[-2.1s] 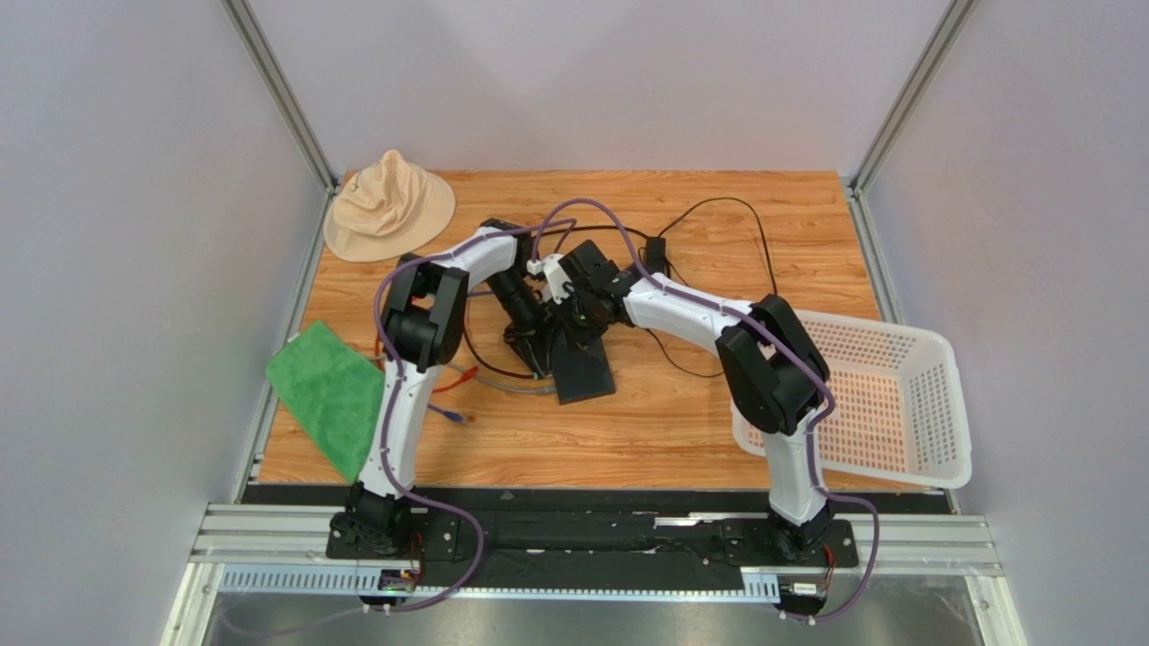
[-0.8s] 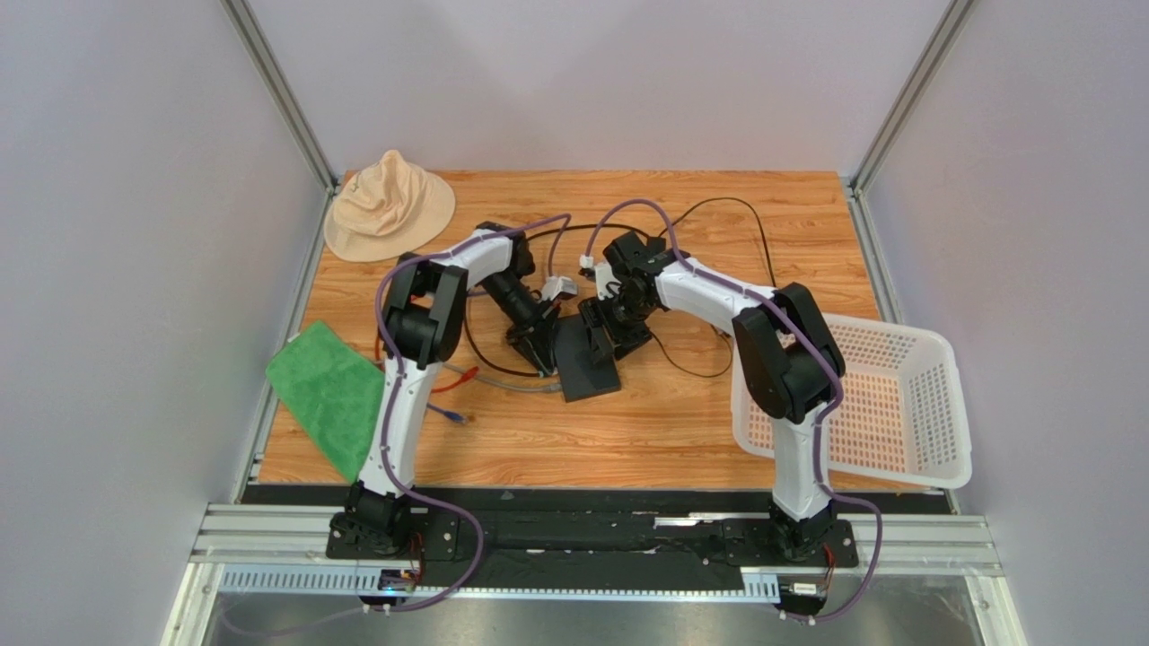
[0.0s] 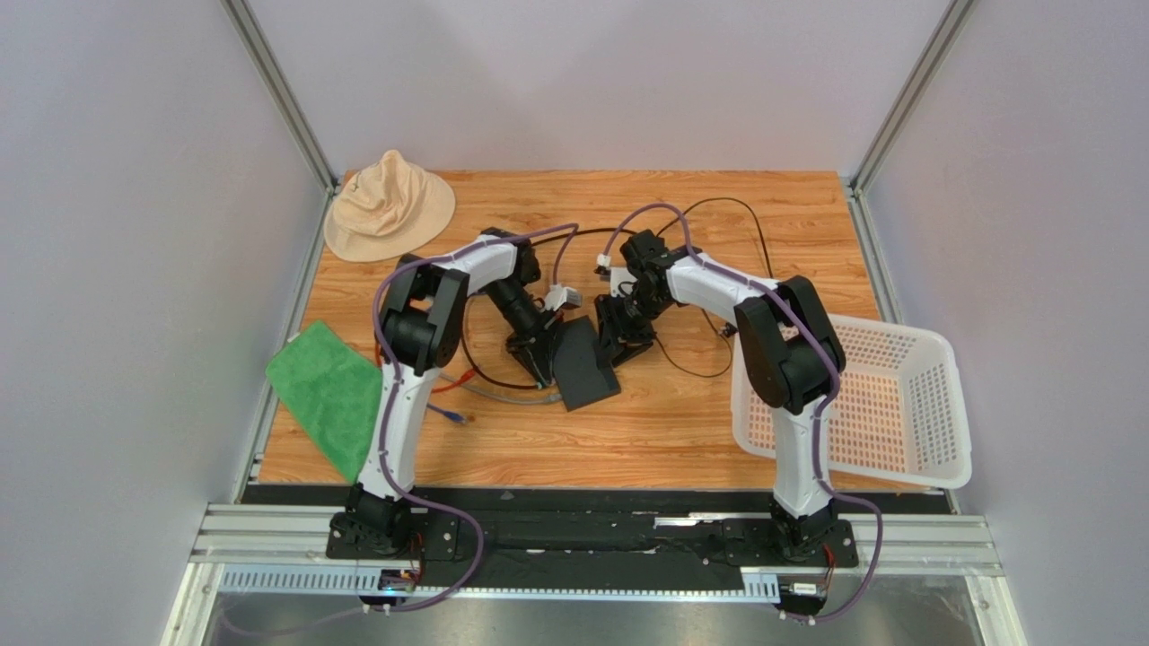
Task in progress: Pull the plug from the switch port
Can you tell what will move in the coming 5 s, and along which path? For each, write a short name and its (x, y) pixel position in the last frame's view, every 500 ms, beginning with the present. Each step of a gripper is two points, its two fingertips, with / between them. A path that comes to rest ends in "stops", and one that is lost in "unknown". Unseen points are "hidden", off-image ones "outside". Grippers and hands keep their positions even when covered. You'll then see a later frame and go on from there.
black network switch: (582, 364) (605, 354) (600, 357) (587, 355) (585, 355) (585, 355) (585, 355) (585, 355) (584, 356) (577, 362) (564, 361)
robot's left gripper: (550, 386)/(550, 386) (576, 374)/(576, 374) (567, 377)/(567, 377) (528, 360)/(537, 357) (534, 357)/(556, 352) (547, 368)/(562, 366) (550, 371)/(554, 371) (549, 372)/(552, 372) (546, 371)/(550, 371) (534, 378)/(538, 378) (523, 369)/(527, 369)
robot's right gripper: (601, 363)/(615, 362) (594, 351)/(596, 350) (587, 341)/(587, 341) (580, 340)/(580, 340) (581, 341)/(581, 341) (581, 342)/(581, 342) (581, 341)/(581, 341) (581, 342)/(581, 342) (582, 344)/(582, 344) (574, 351)/(574, 351) (568, 348)/(568, 348)

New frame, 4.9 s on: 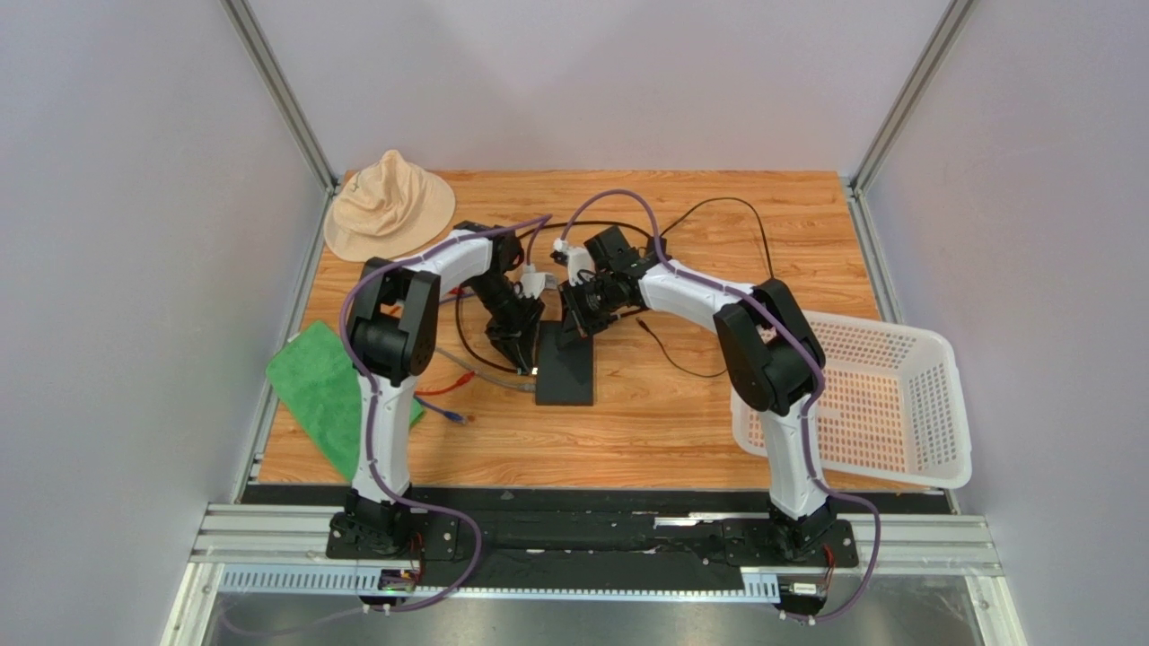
black network switch: (566, 362) (551, 353) (549, 352) (549, 352) (549, 352) (549, 352) (551, 351) (560, 350) (609, 350) stops
black ethernet cable: (548, 289) (544, 287) (544, 287) (544, 287) (544, 287) (544, 287) (544, 287) (547, 287) (578, 282) stops
grey ethernet cable: (449, 364) (439, 360) (438, 359) (438, 359) (438, 359) (438, 359) (439, 359) (443, 357) (476, 348) stops
robot's left gripper: (523, 369)/(527, 369) (513, 364)/(516, 365) (516, 364)/(517, 365) (514, 363)/(514, 363) (492, 350)/(492, 350) (501, 330)/(514, 331) (446, 298)/(461, 294) (418, 312)/(433, 303) (512, 326)/(522, 326) (566, 335)/(575, 334) (567, 355)/(576, 355)
robot's right gripper: (567, 349)/(567, 349) (619, 338)/(626, 332) (566, 344)/(567, 341) (559, 357)/(559, 357) (565, 354)/(565, 354) (581, 352)/(601, 336) (526, 317)/(537, 309) (520, 347)/(520, 347) (554, 317)/(563, 312) (613, 342)/(621, 337) (623, 349)/(633, 344)

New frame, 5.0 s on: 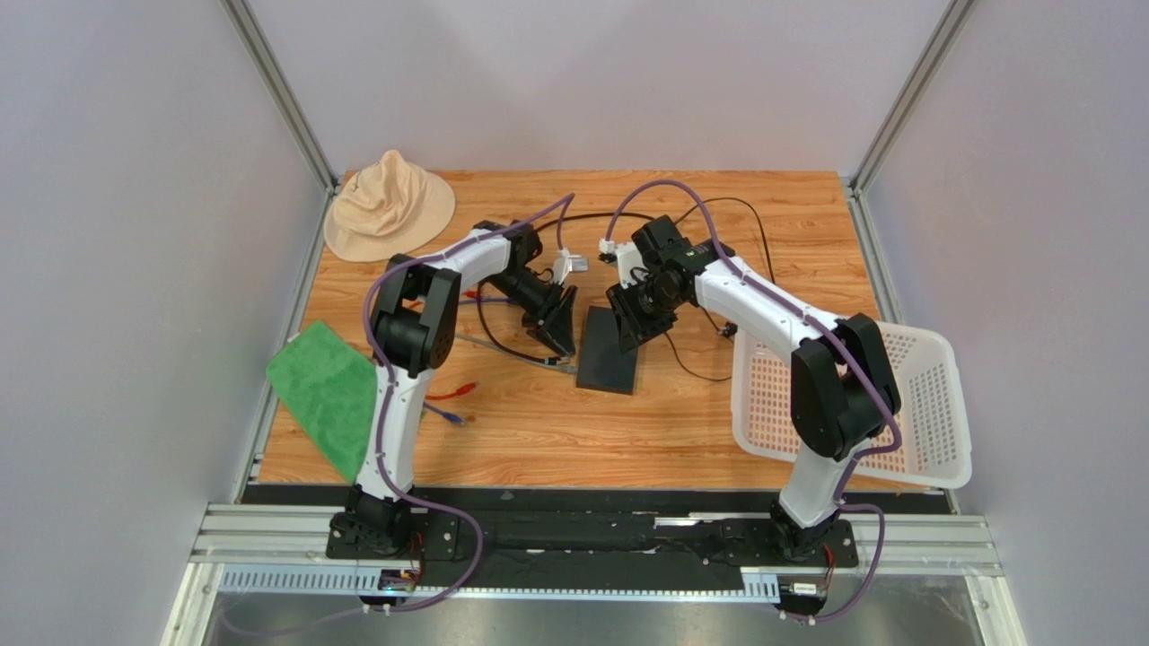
black network switch: (609, 350) (607, 359) (607, 368) (607, 368) (607, 368) (609, 373) stops
grey ethernet cable: (476, 348) (479, 357) (481, 368) (481, 368) (481, 368) (487, 379) (488, 381) (485, 386) (478, 393) stops
robot's left gripper: (567, 355)/(576, 355) (568, 374)/(576, 374) (541, 362)/(550, 364) (564, 385)/(572, 387) (570, 390)/(578, 391) (574, 402)/(580, 403) (576, 404)/(579, 404) (559, 421)/(560, 421) (527, 393)/(527, 393) (474, 263)/(477, 264) (447, 196)/(486, 220)
robot's right gripper: (623, 349)/(633, 344) (630, 362)/(642, 356) (635, 369)/(648, 363) (630, 371)/(634, 369) (626, 372)/(630, 370) (625, 374)/(627, 372) (618, 385)/(620, 384) (609, 399)/(610, 398) (615, 392)/(616, 391) (648, 319)/(670, 308) (666, 279)/(709, 267)

